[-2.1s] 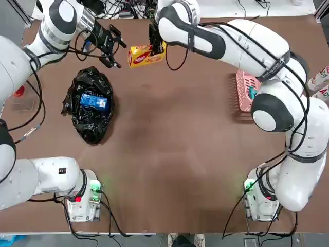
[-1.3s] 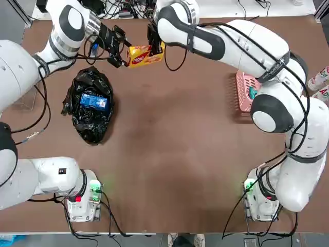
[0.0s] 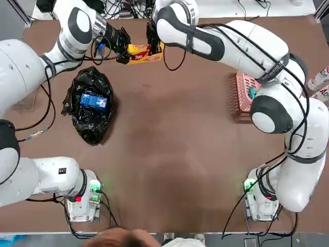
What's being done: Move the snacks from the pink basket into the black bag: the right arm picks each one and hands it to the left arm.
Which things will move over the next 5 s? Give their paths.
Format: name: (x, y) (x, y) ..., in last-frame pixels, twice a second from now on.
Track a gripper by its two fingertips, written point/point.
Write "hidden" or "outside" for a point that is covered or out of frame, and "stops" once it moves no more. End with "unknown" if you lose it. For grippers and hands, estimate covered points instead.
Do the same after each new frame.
yellow wafer box: (143, 54) (142, 54) (140, 54) (125, 54) (101, 60) (82, 69) (75, 74) (72, 76) (74, 80) (80, 85) (83, 87)
left gripper: (129, 60)/(130, 52) (127, 59)/(129, 51) (126, 58)/(128, 51) (111, 55)/(114, 48) (84, 58)/(87, 50) (63, 66)/(68, 59) (56, 71)/(61, 64) (54, 75)/(59, 67) (56, 79)/(61, 71) (62, 83)/(68, 76) (67, 85)/(72, 77)
right gripper: (151, 55)/(151, 47) (155, 56)/(151, 43) (158, 57)/(151, 40) (172, 47)/(160, 31) (188, 35)/(172, 24) (202, 27)/(185, 20) (217, 21)/(199, 18) (231, 20)/(215, 19) (240, 27)/(227, 29) (246, 39)/(238, 42) (253, 49)/(248, 54)

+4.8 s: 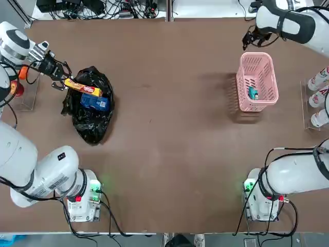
yellow wafer box: (83, 87) (84, 85) (86, 82) (90, 86) stops
left gripper: (66, 86)/(71, 78) (67, 84)/(72, 76) (68, 83)/(77, 72) (67, 82)/(77, 64) (59, 66)/(68, 48) (49, 50)/(60, 34) (47, 31)/(59, 17) (45, 17)/(56, 6) (46, 13)/(57, 2) stops
right gripper: (250, 45)/(244, 50) (259, 55)/(254, 59) (260, 66)/(256, 70) (257, 73)/(254, 77) (256, 76)/(253, 81) (255, 80)/(251, 84) (254, 85)/(250, 88) (253, 87)/(248, 90) (252, 90)/(248, 93) stops

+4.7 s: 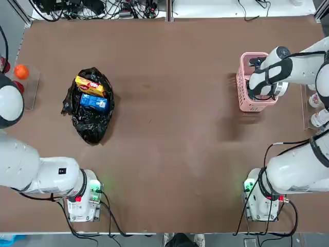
left gripper: (47, 12)/(59, 1) (48, 14)/(59, 2) (51, 18)/(62, 4) (56, 22)/(67, 7) (56, 22)/(68, 8) stops

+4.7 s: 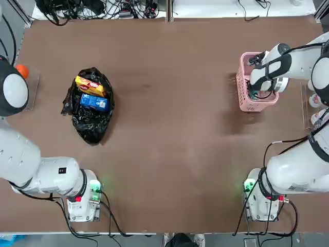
teal snack packet: (253, 93) (253, 93) (253, 93) (253, 92) (253, 90) (254, 88) (255, 81) (256, 71) (252, 61) (236, 56) (217, 52)
left gripper: (58, 24)/(69, 9) (58, 24)/(69, 9) (58, 23)/(68, 8) (57, 23)/(68, 8) (56, 22)/(68, 8) (56, 22)/(67, 8) (56, 22)/(67, 7) (56, 20)/(67, 6) (56, 18)/(67, 4) (58, 14)/(69, 2) outside
right gripper: (252, 90)/(250, 91) (251, 89)/(250, 90) (252, 87)/(250, 88) (253, 85)/(251, 85) (254, 83)/(252, 83) (255, 78)/(253, 78) (257, 71)/(255, 71) (259, 60)/(257, 60) (256, 50)/(254, 50) (243, 46)/(240, 46) (226, 43)/(224, 42)

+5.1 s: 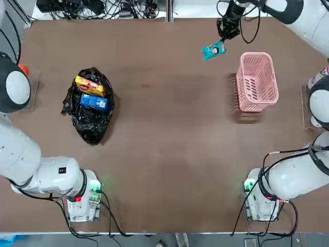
teal snack packet: (213, 50) (195, 48) (178, 47) (165, 49) (155, 51) (148, 53) stops
left gripper: outside outside (93, 13)/(97, 1) (114, 27)/(114, 11) (128, 38)/(131, 21) (138, 49)/(144, 33) (138, 55)/(144, 39) (138, 59)/(143, 44) (142, 64)/(145, 48) (144, 65)/(146, 51) (144, 61)/(145, 55)
right gripper: (223, 42)/(221, 41) (205, 41)/(203, 40) (189, 44)/(187, 43) (176, 48)/(175, 46) (165, 52)/(164, 49) (157, 54)/(156, 51) stops

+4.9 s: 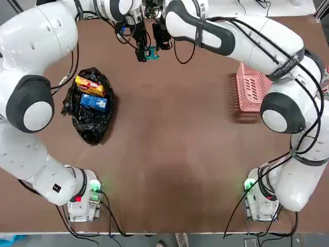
teal snack packet: (149, 53) (147, 53) (130, 54) (114, 54) (101, 60) (95, 75) (89, 89) (85, 99) stops
left gripper: (144, 61)/(145, 55) (142, 61)/(143, 55) (126, 61)/(127, 55) (109, 61)/(110, 55) (96, 66)/(98, 61) (91, 79)/(93, 74) (85, 92)/(87, 87) (79, 98)/(85, 92) (75, 88)/(86, 78) (73, 67)/(83, 54) (65, 46)/(75, 34)
right gripper: (157, 52)/(156, 49) (157, 52)/(155, 48) (165, 51)/(159, 45) (173, 50)/(162, 41) (188, 44)/(173, 35) (212, 32)/(197, 25) (237, 20)/(221, 16) (259, 11)/(242, 10) (276, 8)/(258, 9) (290, 6)/(271, 7) (294, 7)/(275, 8)

